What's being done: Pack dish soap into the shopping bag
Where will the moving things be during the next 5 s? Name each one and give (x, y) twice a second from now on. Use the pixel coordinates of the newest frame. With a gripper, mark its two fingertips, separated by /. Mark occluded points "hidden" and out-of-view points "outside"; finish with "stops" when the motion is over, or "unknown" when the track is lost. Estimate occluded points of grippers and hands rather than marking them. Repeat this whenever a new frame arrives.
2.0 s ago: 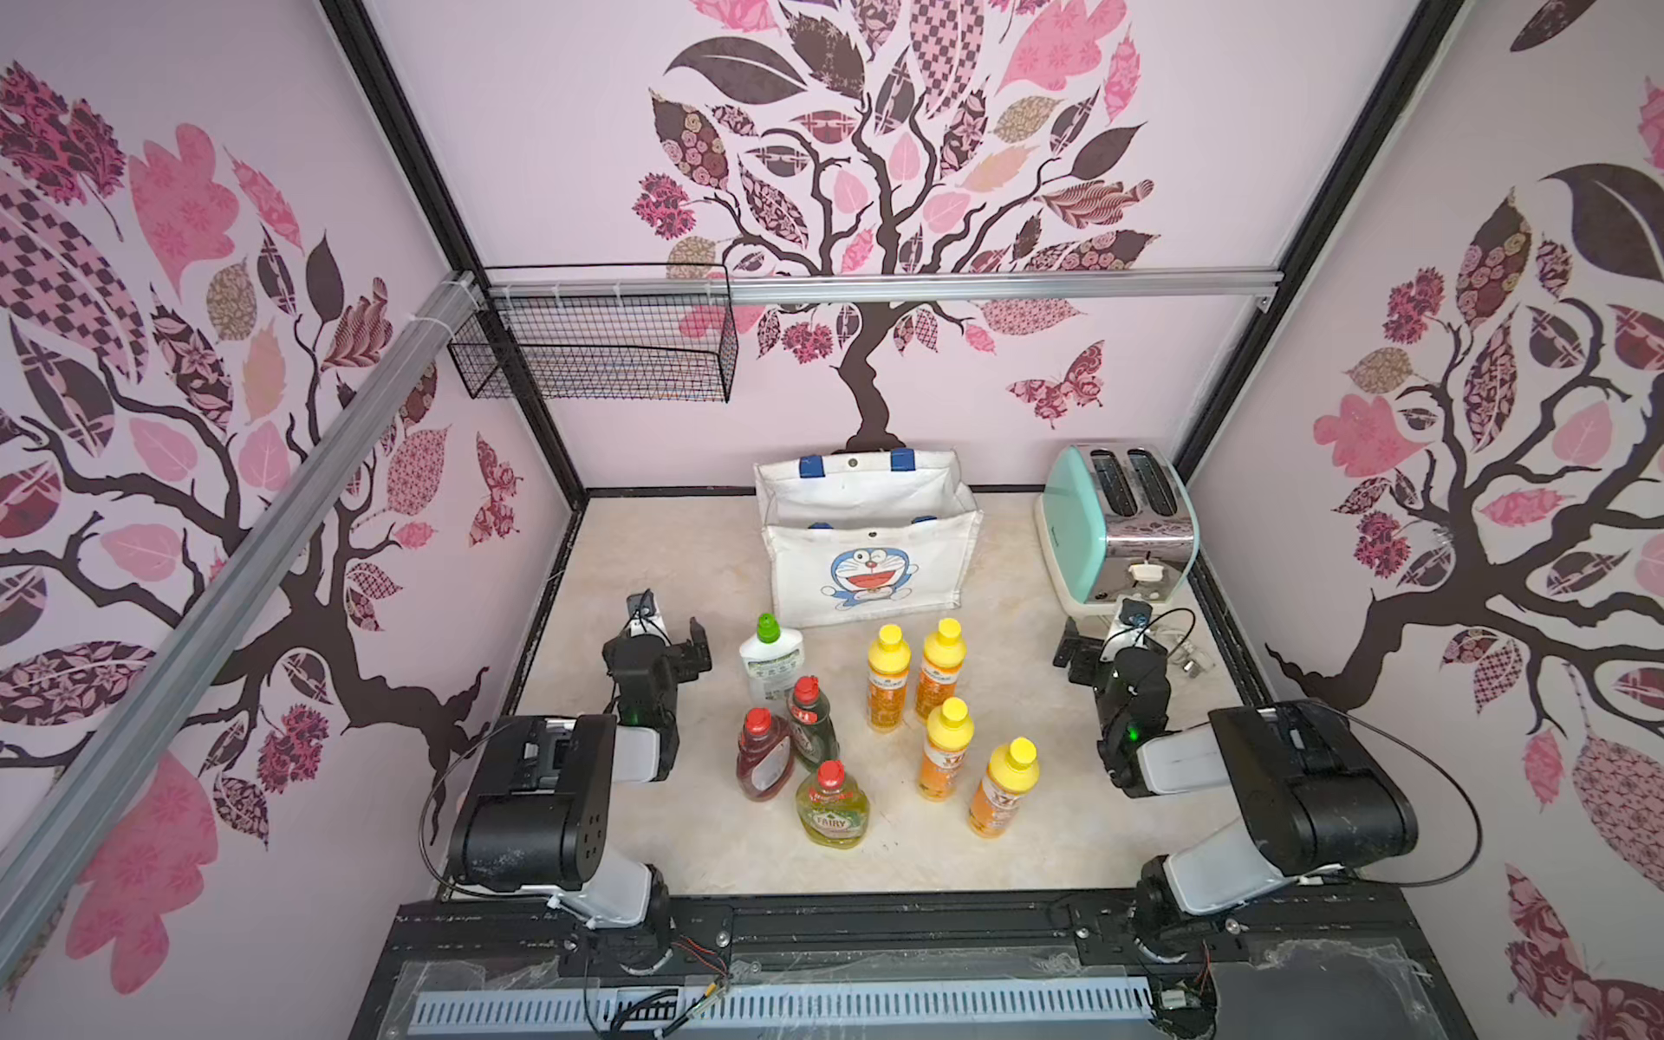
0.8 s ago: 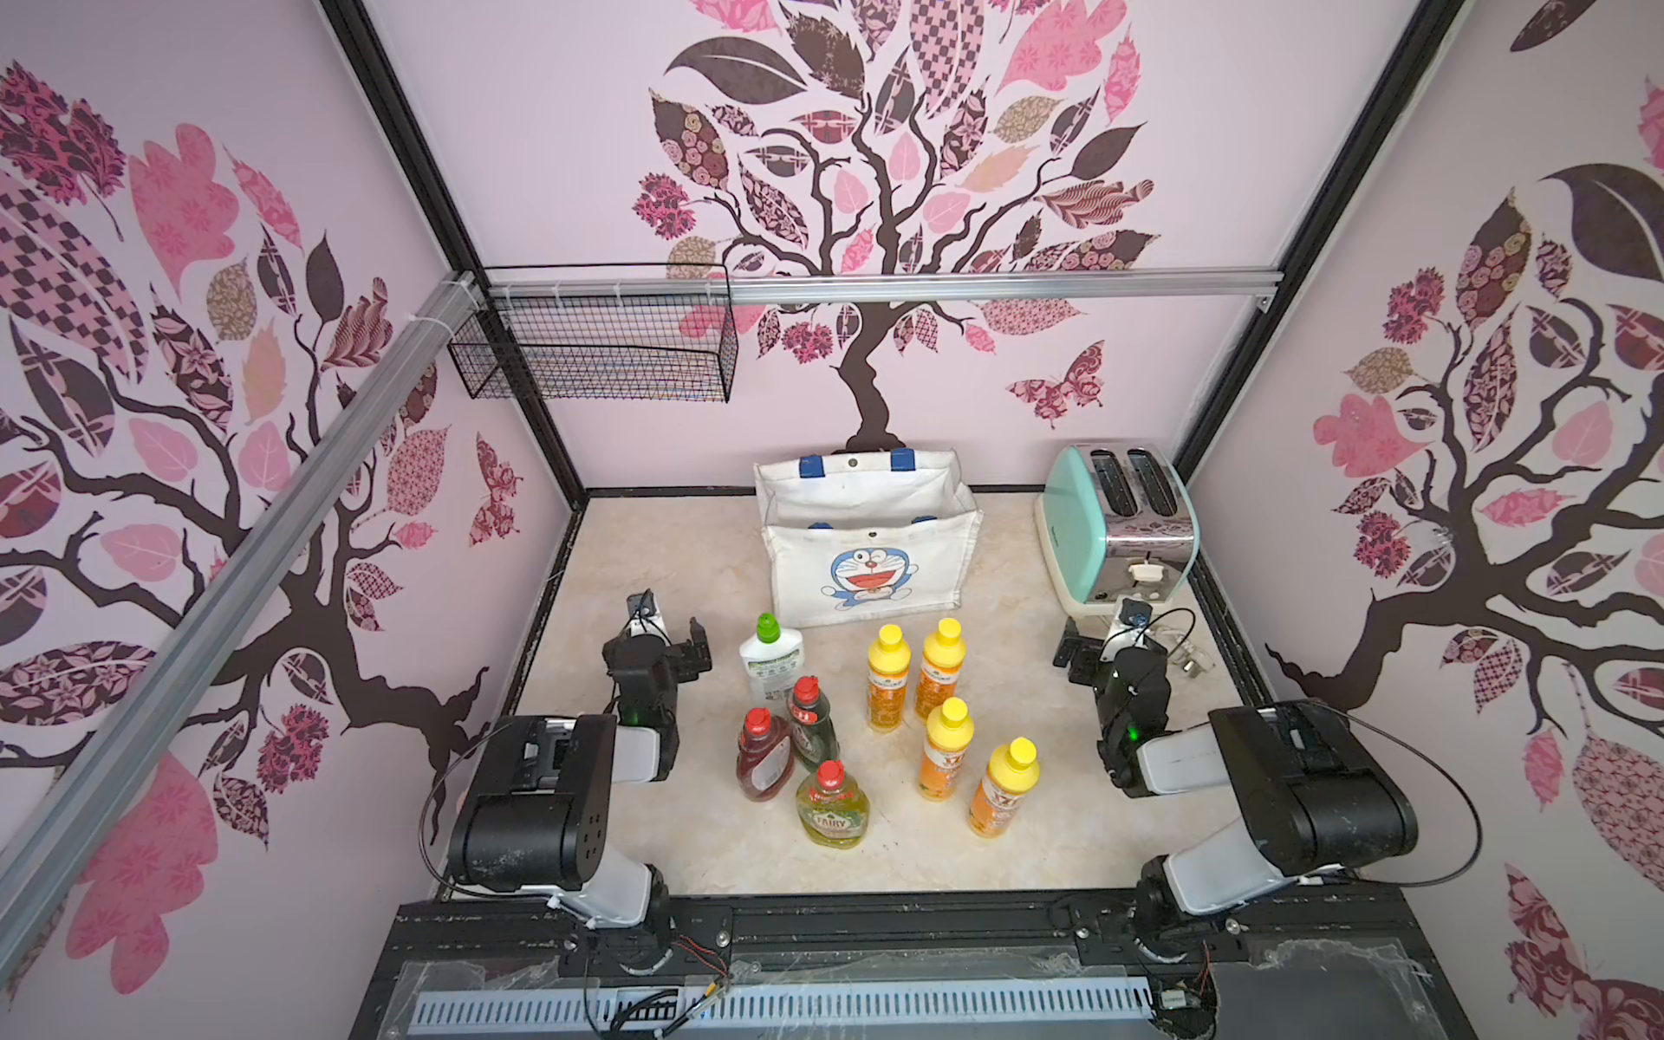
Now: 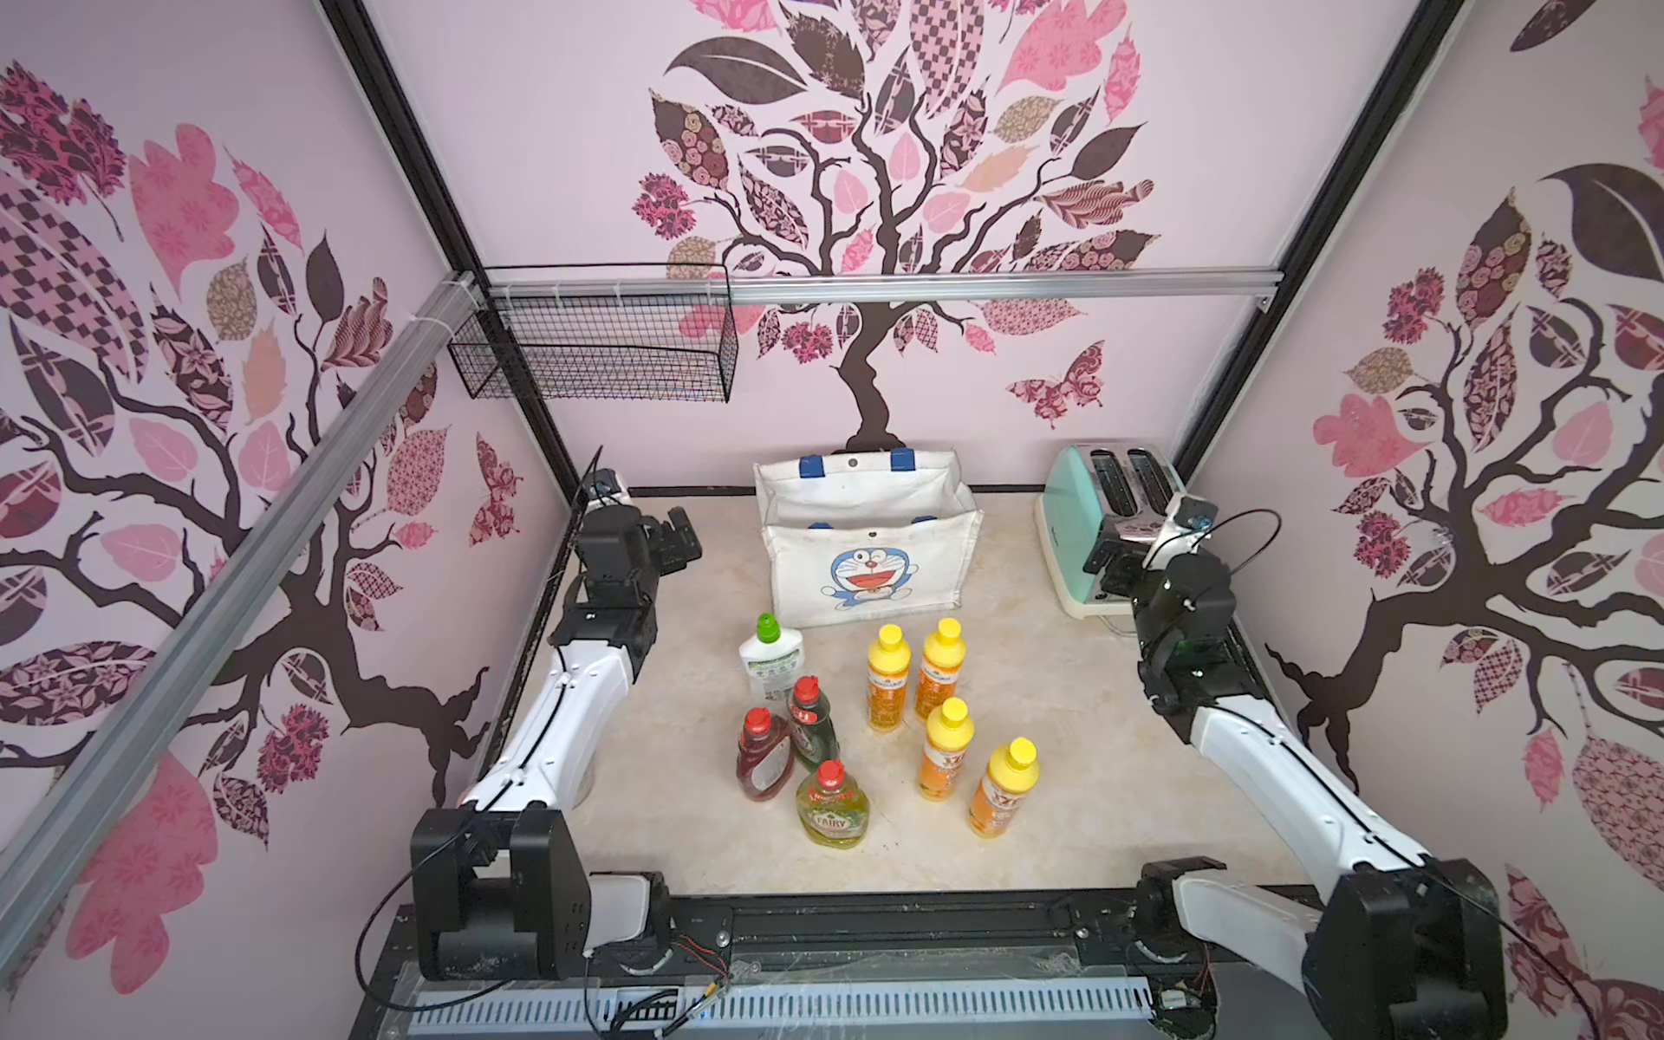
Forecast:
white cartoon shopping bag: (868, 538) (868, 538) (868, 538) (868, 538) (868, 538) (882, 543) (918, 570) stops
robot's left gripper: (613, 532)/(679, 511) (662, 535)/(722, 514) (681, 546)/(738, 525) (681, 549)/(738, 530) (681, 545)/(738, 527) (687, 545)/(745, 529) (711, 550)/(769, 539) (720, 554)/(776, 545) (732, 555)/(786, 546) (744, 553)/(794, 546) (756, 559)/(805, 553)
robot's right gripper: (1104, 521)/(1175, 538) (1027, 428)/(1094, 432) (965, 432)/(1025, 430) (932, 476)/(985, 469) (940, 498)/(974, 493) (967, 516)/(970, 516) (1009, 561)/(1011, 561) (998, 561)/(1030, 560) (1033, 566)/(1085, 563) (1056, 675)/(1097, 661) (1038, 728)/(1067, 705)

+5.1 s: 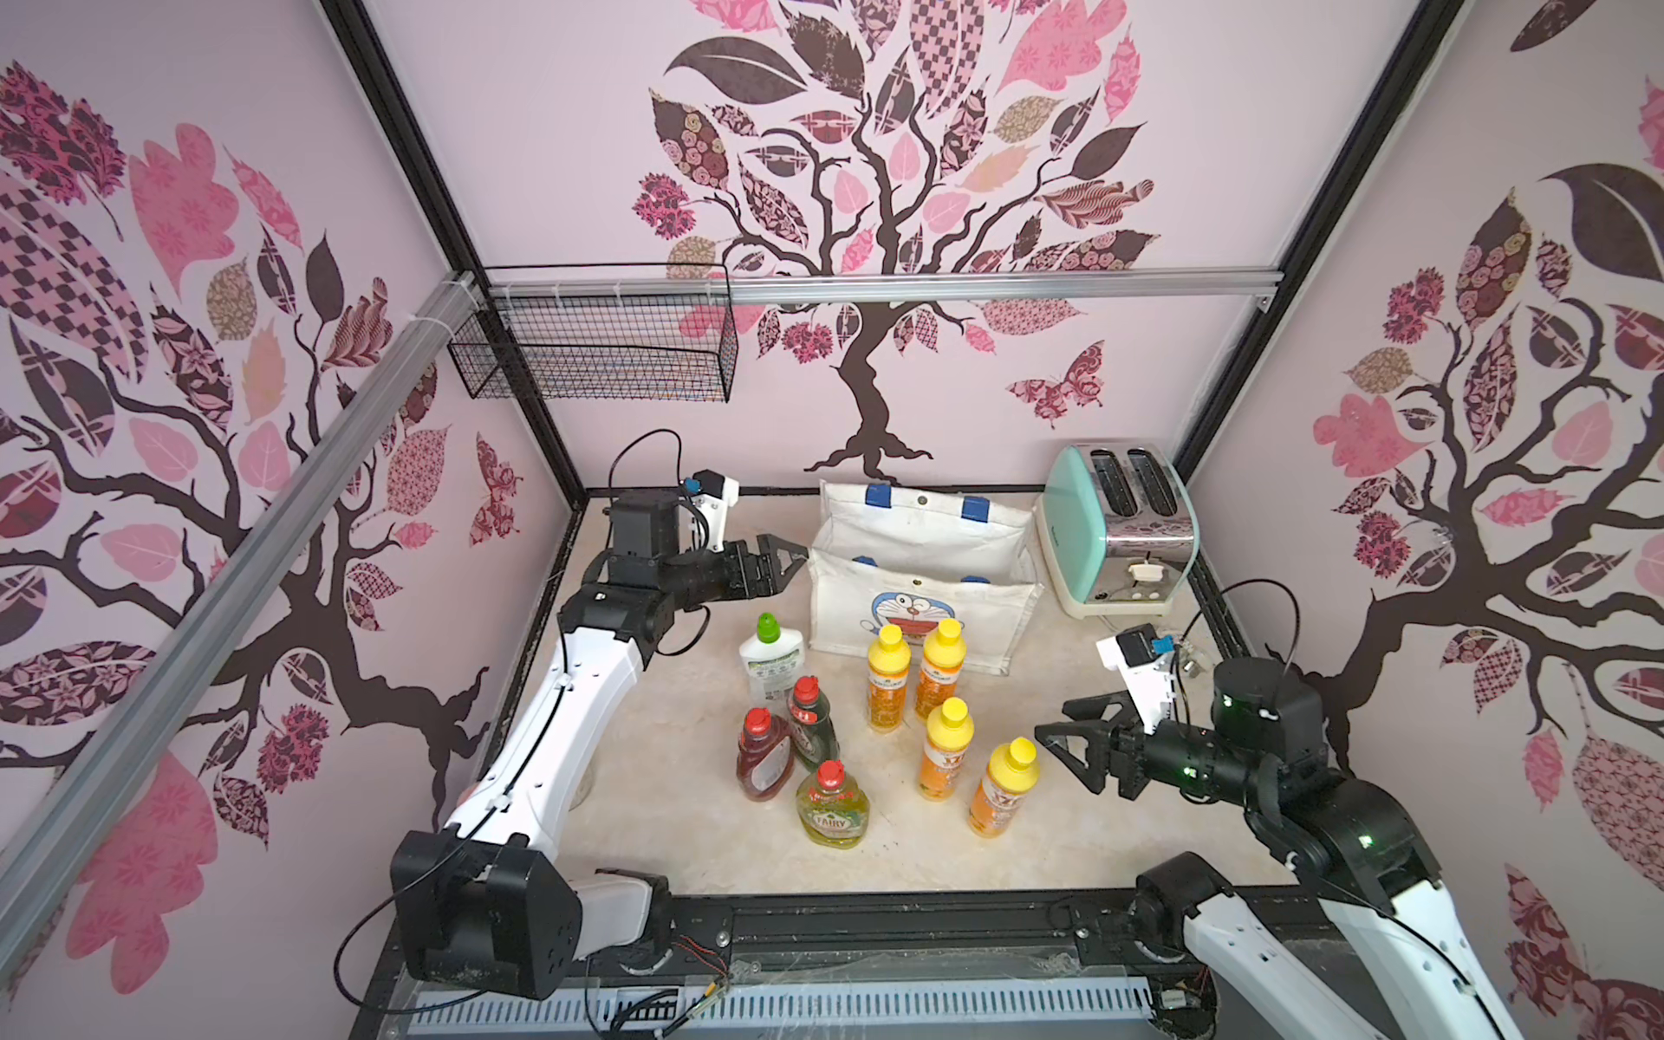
orange bottle with yellow cap: (941, 668) (941, 668) (941, 668) (941, 668) (941, 668) (941, 668) (942, 669) (946, 673) (955, 673) (964, 656) (962, 620)
robot's right gripper: (1034, 731)/(1062, 709) (1021, 721)/(1051, 705) (989, 683)/(1026, 656) (947, 666)/(986, 641) (925, 641)/(962, 621) (919, 634)/(953, 617) (921, 635)/(948, 622) (930, 625)/(948, 617) (937, 626)/(951, 620) (942, 599)/(957, 592) (938, 553)/(954, 545)

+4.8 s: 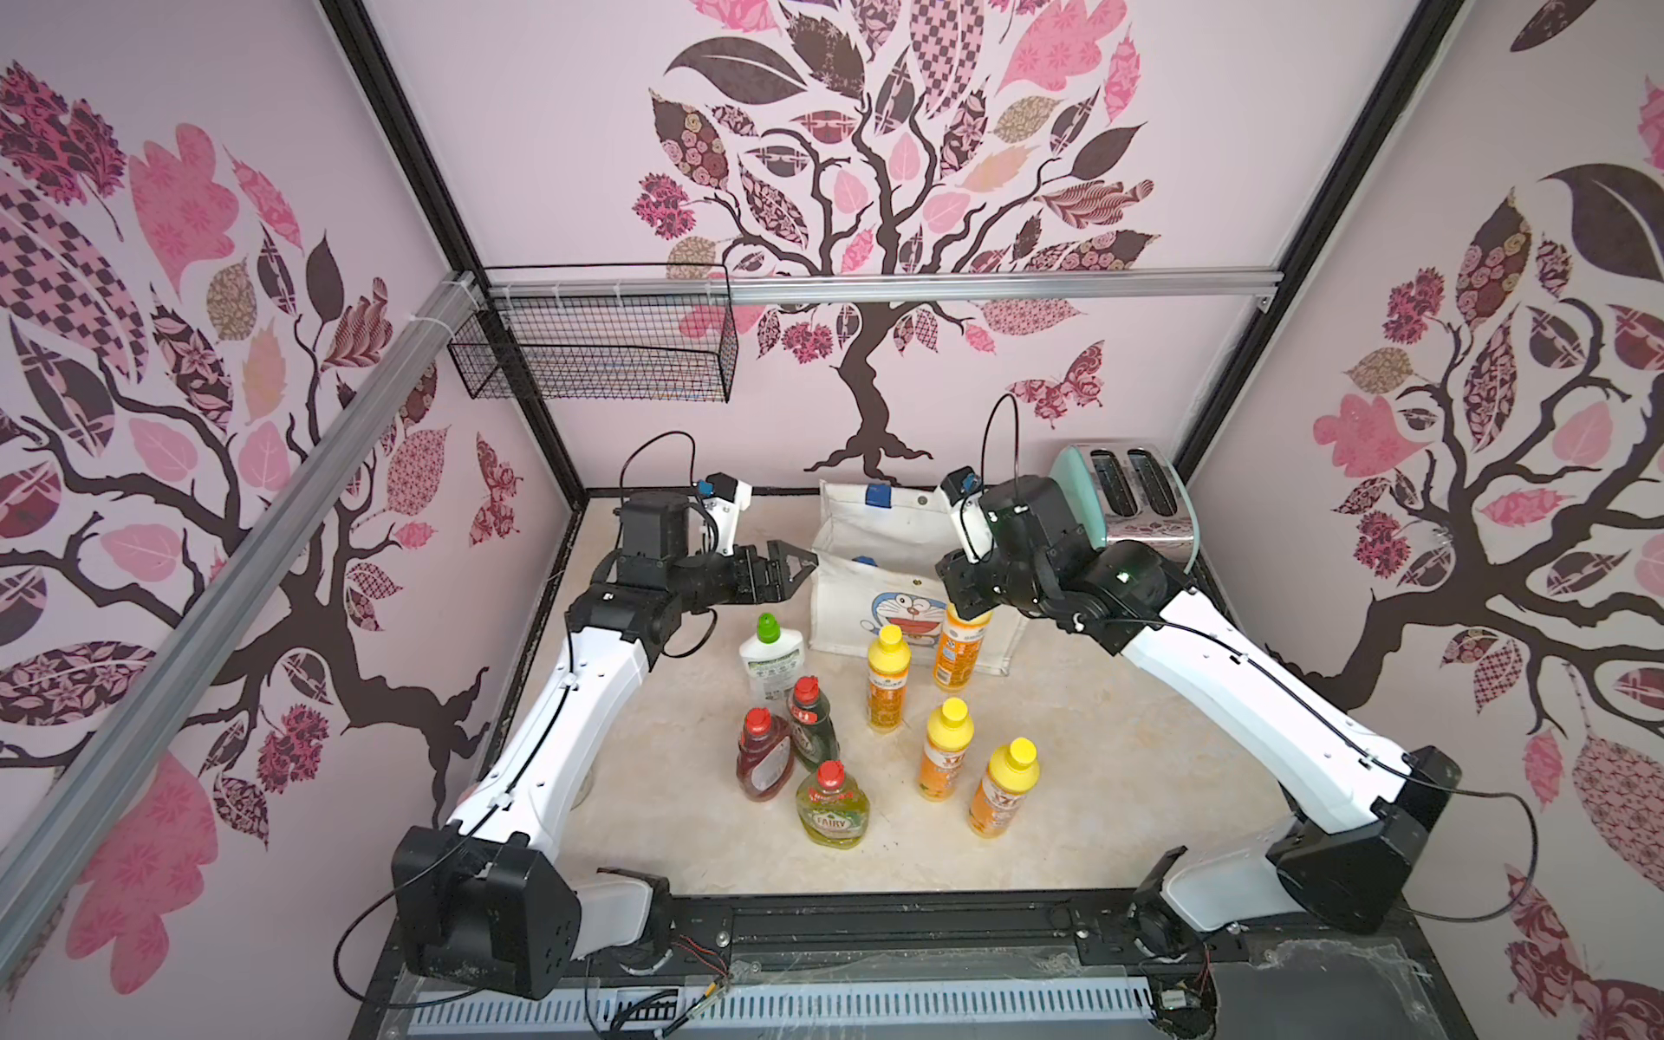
orange bottle with yellow cap: (962, 637) (962, 595) (951, 552) (959, 525) (977, 503) (984, 501) (993, 515) (991, 534) (991, 553) (991, 568) (991, 575)
robot's right gripper: (939, 568)/(955, 561) (936, 519)/(952, 512) (922, 459)/(939, 451) (930, 431)/(949, 424) (953, 393)/(972, 387) (963, 404)/(981, 399) (973, 428)/(991, 424) (974, 460)/(990, 457) (979, 479)/(996, 477) (989, 498)/(1005, 497) (990, 506)/(1006, 506)

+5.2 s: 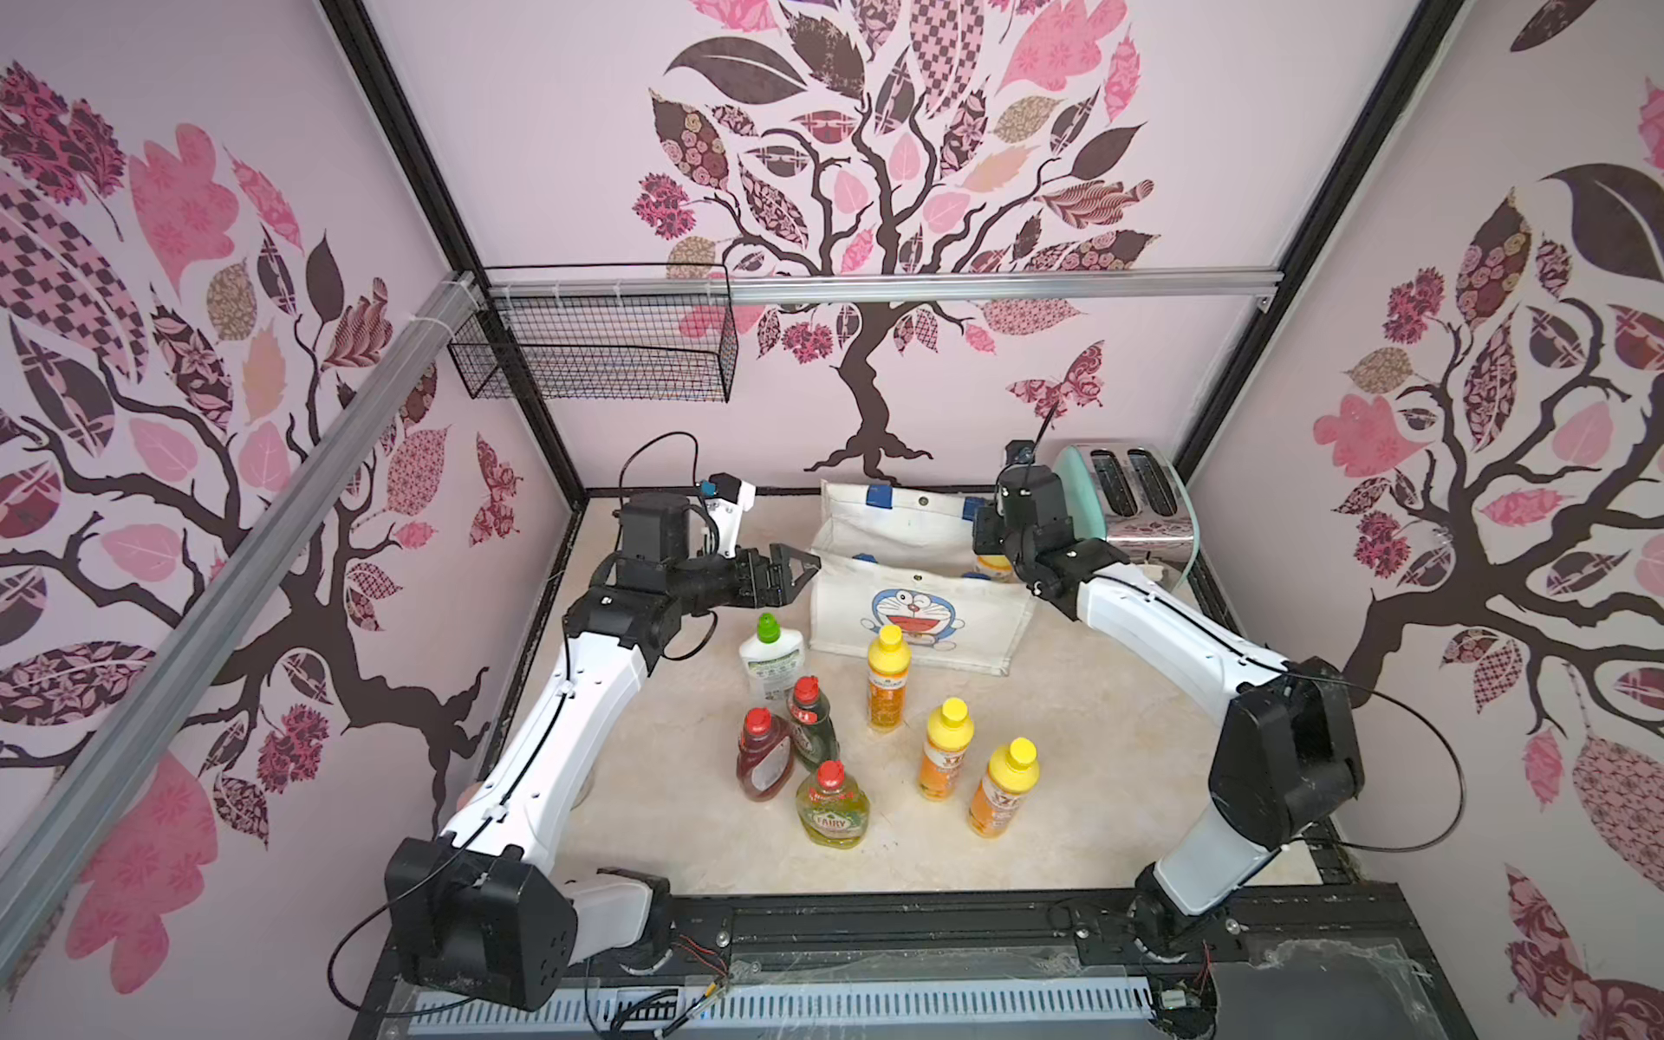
robot's left gripper: (770, 563)/(819, 563) (770, 564)/(819, 565) (770, 563)/(819, 564) (769, 547)/(819, 547) (783, 558)/(834, 557) (769, 577)/(825, 585) (766, 579)/(822, 590) (765, 595)/(821, 605) (774, 569)/(830, 577) stops
robot's right gripper: (990, 508)/(1005, 508) (990, 504)/(1011, 505) (993, 497)/(1028, 497) (964, 536)/(1012, 525) (937, 627)/(972, 605) (911, 664)/(941, 631) (890, 665)/(924, 633) (882, 652)/(913, 620) (876, 655)/(905, 625) stops

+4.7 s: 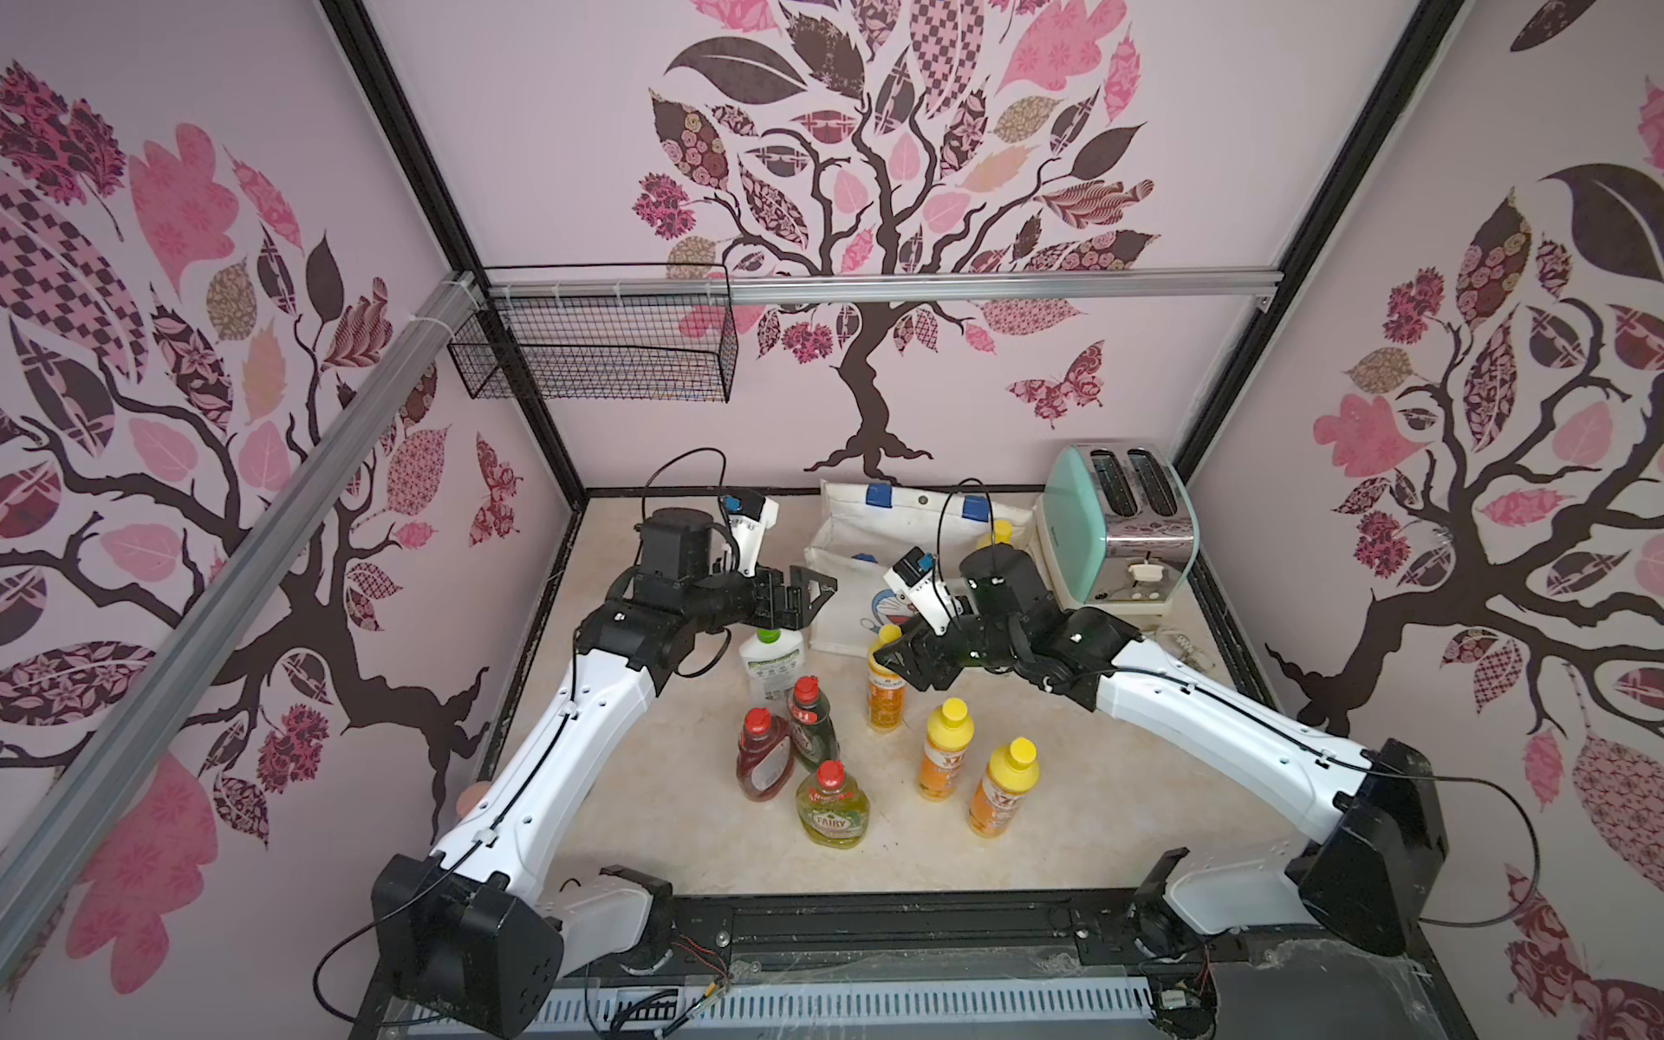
orange bottle with yellow cap: (889, 676) (889, 676) (882, 682) (888, 680) (905, 673) (912, 627) (913, 579) (919, 536) (934, 500) (961, 502) (986, 528)
robot's right gripper: (875, 658)/(899, 632) (874, 655)/(895, 632) (875, 644)/(888, 628) (878, 642)/(890, 628) (896, 635)/(910, 621) (901, 582)/(917, 568) (902, 540)/(920, 527) (911, 484)/(931, 471) (926, 448)/(949, 435) (942, 434)/(965, 422) (975, 466)/(997, 457)

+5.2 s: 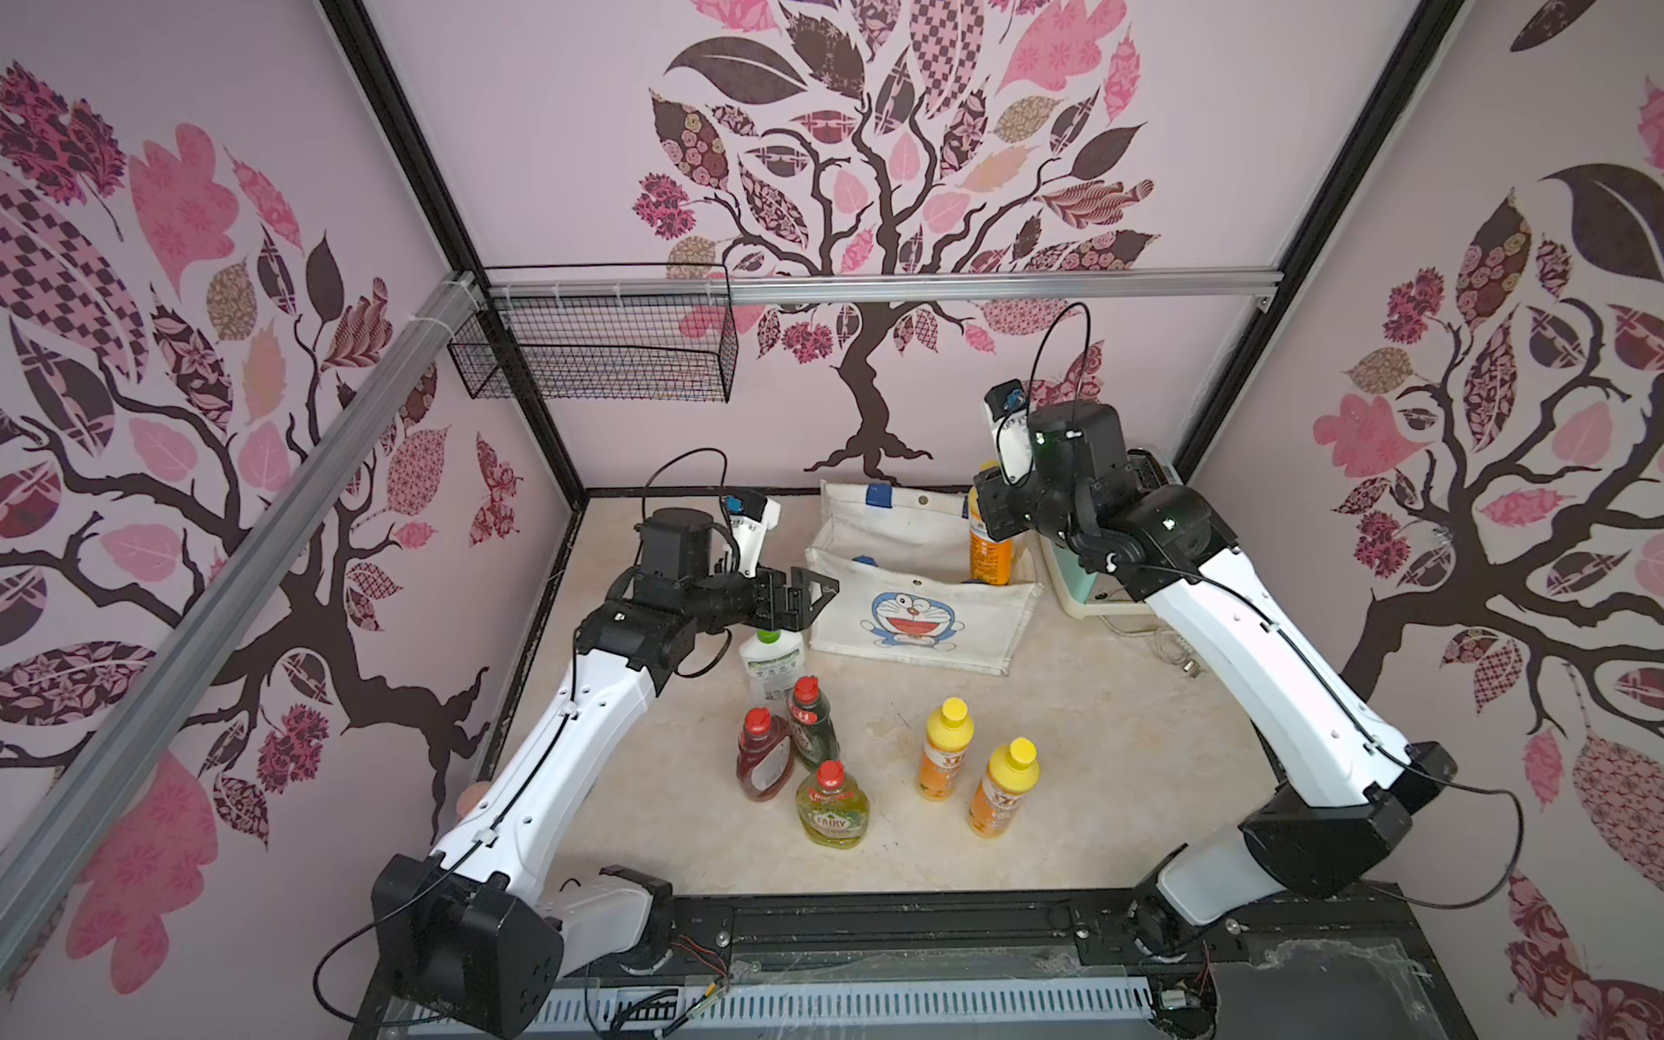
orange bottle with yellow cap: (993, 538) (995, 560) (996, 579) stops
robot's right gripper: (978, 479)/(1000, 471) (979, 514)/(1001, 507) (993, 534)/(1014, 529) (993, 549)/(1013, 545) (995, 558)/(1014, 555) (992, 557)/(1018, 553) (990, 552)/(1023, 547) (994, 556)/(1032, 549) (969, 619)/(1005, 598) (1013, 669)/(1056, 652) (998, 732)/(1047, 710)

